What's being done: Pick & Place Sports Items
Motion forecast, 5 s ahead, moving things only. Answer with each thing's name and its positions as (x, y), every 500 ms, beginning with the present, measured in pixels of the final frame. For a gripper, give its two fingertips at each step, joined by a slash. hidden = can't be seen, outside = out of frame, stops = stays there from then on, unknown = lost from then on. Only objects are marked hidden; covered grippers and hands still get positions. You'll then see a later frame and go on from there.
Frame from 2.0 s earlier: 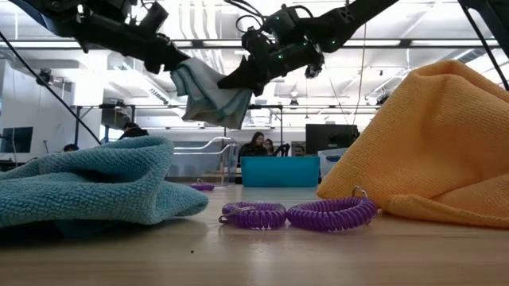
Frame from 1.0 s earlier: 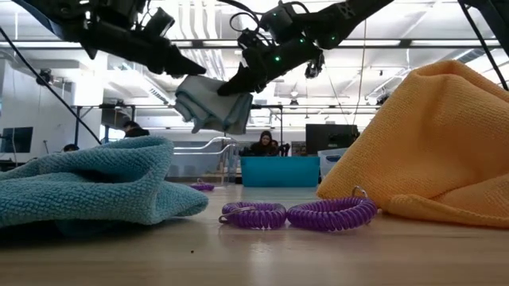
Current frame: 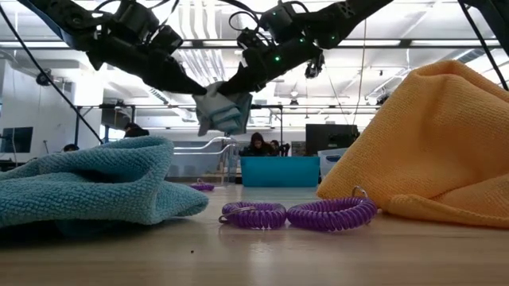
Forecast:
grey cloth with teal trim: (223, 109) (223, 109) (223, 109) (223, 109) (223, 109) (223, 109) (212, 107) (197, 99) (182, 113) (175, 156) (175, 156)
robot's left gripper: (207, 93)/(206, 92) (208, 92)/(207, 91) (208, 92)/(207, 91) (207, 93)/(207, 92) (207, 93)/(207, 93) (207, 93)/(207, 93) (198, 94)/(198, 94) (183, 80)/(183, 79) (173, 90)/(173, 88) (186, 109)/(186, 109) (159, 105)/(159, 104)
robot's right gripper: (219, 91)/(219, 91) (218, 91)/(219, 91) (218, 91)/(219, 91) (218, 91)/(219, 91) (218, 91)/(218, 91) (218, 91)/(219, 91) (220, 73)/(223, 77) (230, 56)/(231, 64) (228, 57)/(229, 65) (229, 59)/(230, 66) (232, 66)/(232, 73)

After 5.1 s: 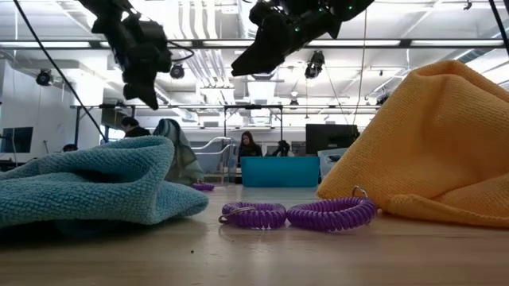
grey cloth with teal trim: (175, 156) (176, 157) (185, 159) (188, 160) (192, 161) (194, 162) stops
robot's left gripper: (155, 109)/(156, 109) (165, 126)/(165, 125) (189, 141)/(189, 140) (203, 146)/(203, 146) (194, 141)/(194, 140) (197, 152)/(197, 152) (193, 169)/(193, 169) (194, 137)/(194, 137) (180, 72)/(180, 71) (174, 48)/(174, 48) (172, 45)/(172, 45)
robot's right gripper: (232, 67)/(232, 73) (231, 65)/(231, 72) (230, 65)/(231, 72) (232, 69)/(232, 75) (232, 70)/(232, 76) (232, 71)/(232, 77) (232, 71)/(232, 77) (232, 71)/(232, 77) (250, 84)/(240, 92) (220, 108)/(222, 108) (200, 171)/(211, 169)

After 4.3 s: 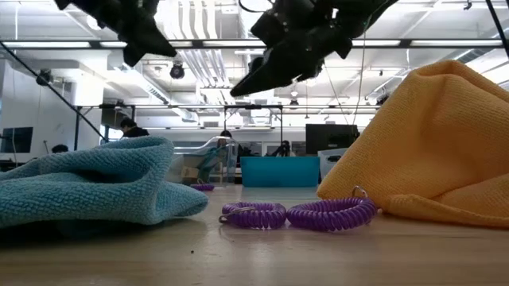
purple coil wristband: (202, 187) (201, 187) (201, 187) (199, 186) (230, 159) hidden hidden hidden hidden hidden hidden
robot's left gripper: (176, 55)/(176, 54) (173, 45)/(173, 45) (170, 53)/(170, 52) (170, 58)/(170, 58) (176, 75)/(176, 74) (176, 80)/(176, 79) (176, 80)/(176, 79) (147, 47)/(146, 47) outside outside outside
robot's right gripper: (235, 92)/(229, 94) (205, 146)/(213, 147) (198, 189)/(212, 183) (207, 196)/(212, 194) (241, 170)/(241, 170) (288, 131)/(288, 131) (282, 144)/(288, 142) (268, 124)/(276, 124) (243, 104)/(247, 108) (225, 81)/(231, 92) (203, 39)/(211, 62)

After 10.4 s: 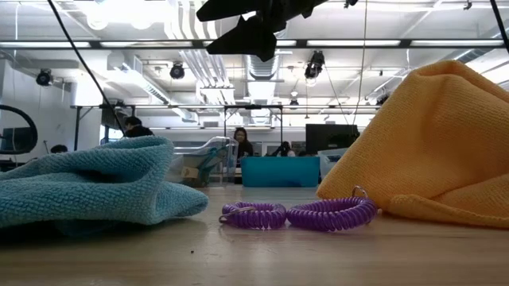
yellow water bottle: hidden hidden hidden hidden (88, 33) (121, 38) (167, 45) (181, 45) (189, 46) (193, 48) (196, 48)
robot's left gripper: outside outside outside outside outside (126, 6)/outside (147, 15)/outside (159, 14)/outside (167, 18)/(158, 2) (170, 18)/(160, 2) (172, 17)/(162, 1)
robot's right gripper: (198, 20)/(207, 51) (197, 20)/(207, 51) (198, 20)/(207, 51) (199, 18)/(206, 49) (176, 4)/(183, 37) outside/(174, 10) outside/(177, 9) outside/(176, 11) outside/(172, 5) outside outside/(171, 0)

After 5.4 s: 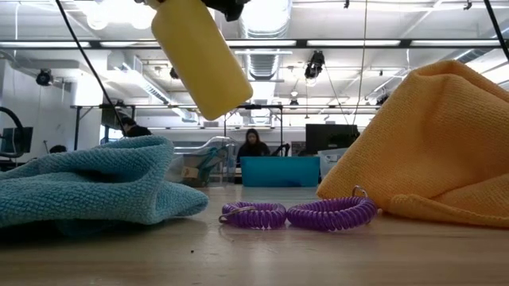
yellow water bottle: (196, 48) (198, 45) (195, 47) (192, 49) (193, 49) (195, 50) (202, 56) (259, 56) (328, 63) (344, 93) (338, 125)
robot's left gripper: (174, 17)/(165, 2) (172, 18)/(162, 3) (172, 19)/(163, 4) (173, 17)/(165, 2) (174, 17)/(165, 1) (174, 16)/(165, 0) (176, 10)/outside outside outside outside (182, 10)/outside
robot's right gripper: outside outside (190, 3)/(196, 24) (182, 23)/(190, 45) (172, 19)/(181, 39) (174, 19)/(179, 35) (175, 19)/(179, 35) (231, 48)/(232, 54) (322, 38)/(324, 41) (325, 82)/(333, 85) (324, 115)/(335, 117)

